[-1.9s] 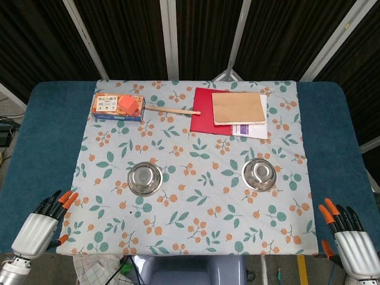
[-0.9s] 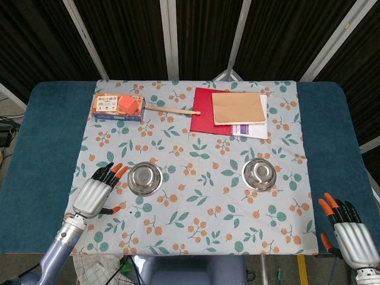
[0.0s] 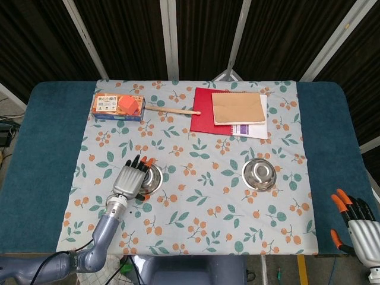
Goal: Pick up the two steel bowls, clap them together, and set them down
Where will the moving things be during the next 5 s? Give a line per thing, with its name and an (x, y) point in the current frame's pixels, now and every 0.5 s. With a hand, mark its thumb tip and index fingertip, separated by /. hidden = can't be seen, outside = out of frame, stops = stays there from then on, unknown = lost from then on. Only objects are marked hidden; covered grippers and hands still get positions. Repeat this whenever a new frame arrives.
steel bowl: (145, 179) (147, 179) (147, 175) (144, 170) (133, 170) (126, 173) (124, 174) (126, 173) (126, 173) (134, 162) (148, 161)
steel bowl: (259, 175) (259, 175) (259, 175) (259, 175) (259, 175) (259, 175) (259, 175) (258, 175) (259, 173) (264, 164) (271, 156)
left robot hand: (149, 196)/(154, 159) (149, 197)/(156, 163) (150, 193)/(156, 159) (147, 188)/(150, 151) (136, 189)/(140, 153) (129, 192)/(135, 155) (126, 192)/(133, 157) (128, 191)/(134, 156) (128, 191)/(135, 156) (138, 182)/(141, 144) (152, 183)/(154, 144)
right robot hand: (332, 230)/(332, 195) (332, 230)/(332, 195) (331, 230)/(331, 195) (323, 226)/(321, 192) (289, 207)/(282, 174) (264, 195)/(255, 163) (258, 192)/(249, 160) (255, 190)/(247, 158) (255, 188)/(249, 159) (258, 178)/(258, 148) (266, 164)/(268, 137)

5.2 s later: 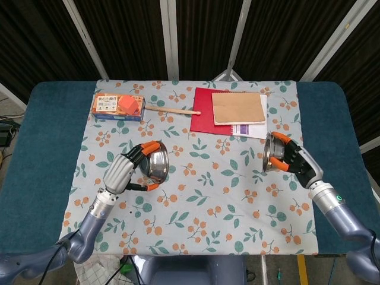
steel bowl: (154, 162) (172, 166) (187, 171) (196, 174) (197, 175) (196, 175) (196, 178) (190, 179) (179, 176) (189, 180) (189, 181)
steel bowl: (274, 153) (257, 160) (245, 165) (238, 171) (229, 182) (219, 190) (215, 193) (222, 187) (237, 176) (208, 195) (204, 195)
left robot hand: (159, 185)/(160, 145) (176, 189)/(177, 149) (191, 195)/(193, 155) (198, 198)/(203, 159) (199, 199)/(204, 160) (198, 200)/(203, 160) (199, 203)/(203, 162) (193, 203)/(197, 162) (181, 201)/(186, 160) (190, 204)/(196, 163) (192, 205)/(196, 164)
right robot hand: (270, 159)/(272, 133) (258, 165)/(256, 141) (245, 169)/(242, 145) (238, 174)/(236, 150) (228, 185)/(225, 160) (217, 194)/(214, 168) (212, 198)/(210, 170) (221, 192)/(221, 164) (237, 180)/(238, 156) (208, 201)/(204, 172) (205, 201)/(202, 170)

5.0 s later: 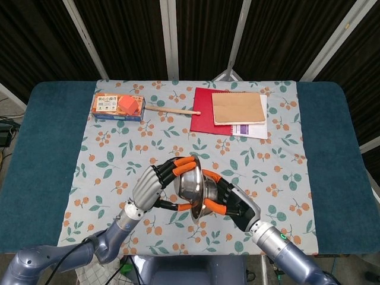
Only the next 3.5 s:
steel bowl: (189, 181) (176, 179) (161, 179) (149, 180) (147, 186) (144, 190) stops
steel bowl: (204, 195) (235, 180) (254, 178) (255, 188) (248, 199) (239, 210) (227, 225) (227, 225)
left robot hand: (192, 205)/(196, 164) (178, 204)/(184, 162) (162, 203)/(170, 162) (151, 201)/(157, 163) (149, 205)/(157, 170) (143, 210)/(150, 171) (144, 206)/(148, 162) (103, 224)/(103, 176)
right robot hand: (205, 201)/(202, 170) (233, 188)/(235, 158) (245, 190)/(251, 159) (247, 203)/(249, 172) (242, 214)/(240, 183) (234, 223)/(235, 191) (224, 235)/(224, 199) (256, 216)/(257, 179)

